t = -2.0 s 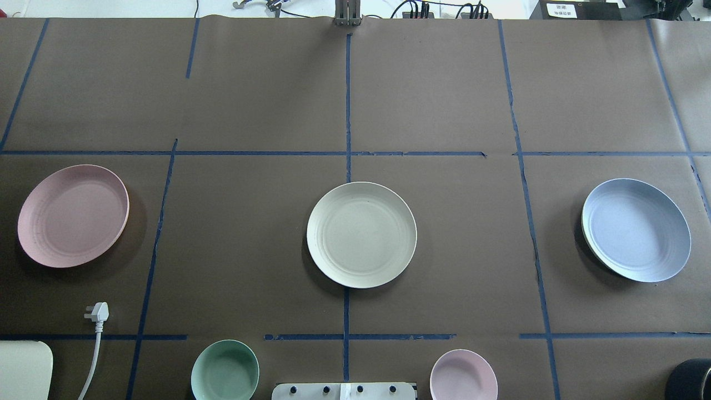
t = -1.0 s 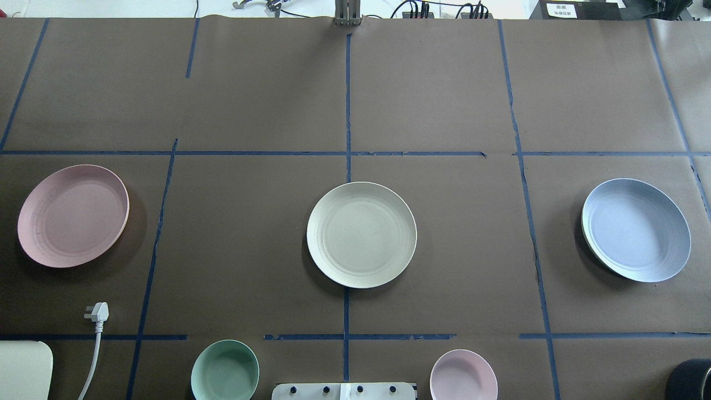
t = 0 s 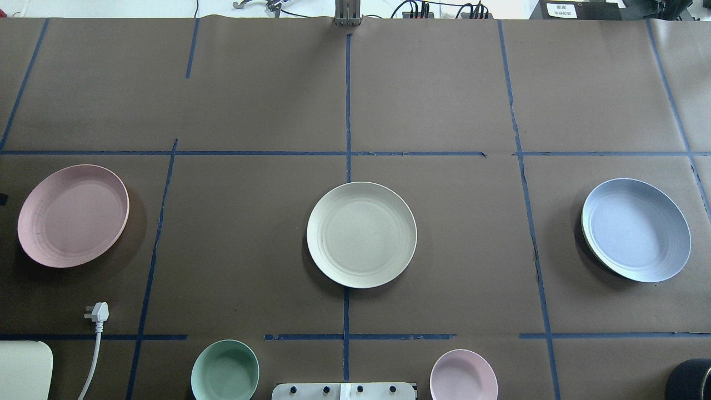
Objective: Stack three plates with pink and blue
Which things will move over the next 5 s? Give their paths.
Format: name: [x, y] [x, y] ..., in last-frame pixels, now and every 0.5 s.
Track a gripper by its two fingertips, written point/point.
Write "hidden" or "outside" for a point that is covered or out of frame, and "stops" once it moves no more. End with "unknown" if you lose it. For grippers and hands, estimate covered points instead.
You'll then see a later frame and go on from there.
pink plate: [73, 216] [73, 216] [74, 216] [90, 218] [166, 195] [271, 208] [347, 225] [355, 229] [362, 233] stops
robot's left gripper: outside/[8, 223] outside/[31, 236] [10, 241]/[34, 239] [33, 239]/[36, 239] [98, 208]/[100, 207] [202, 210]/[204, 209] [297, 245]/[299, 245] [313, 256]/[315, 256] [306, 247]/[310, 246] [266, 235]/[296, 232] [139, 176]/[173, 182]

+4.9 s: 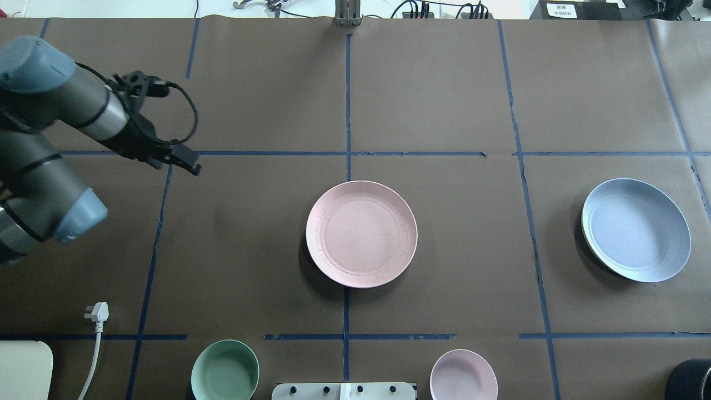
blue plate: [637, 230] [637, 230] [637, 230] [637, 230] [637, 230] [635, 230] [626, 229] [609, 228] [550, 194] [461, 197] [385, 222]
robot's left gripper: [167, 185]/[202, 189] outside/[29, 170] outside outside outside stops
robot's right gripper: outside outside outside [682, 192]/outside [665, 210]/[698, 210] [658, 222]/[687, 222] [662, 224]/[666, 223] [652, 222]/[653, 221] [601, 195]/[603, 195] [512, 199]/[514, 199] [431, 234]/[433, 235]

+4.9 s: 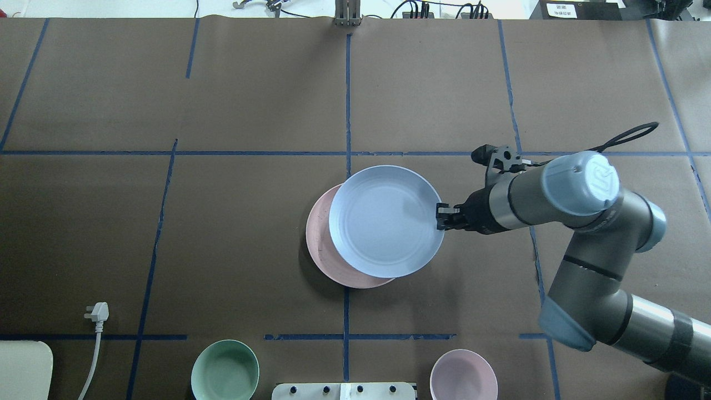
blue plate: [387, 221] [379, 225] [371, 229] [364, 233] stops
robot's right gripper: [442, 228]/[444, 228] [411, 250]/[414, 250] [413, 227]/[445, 231] [504, 161]/[547, 159] [670, 134]/outside outside outside stops

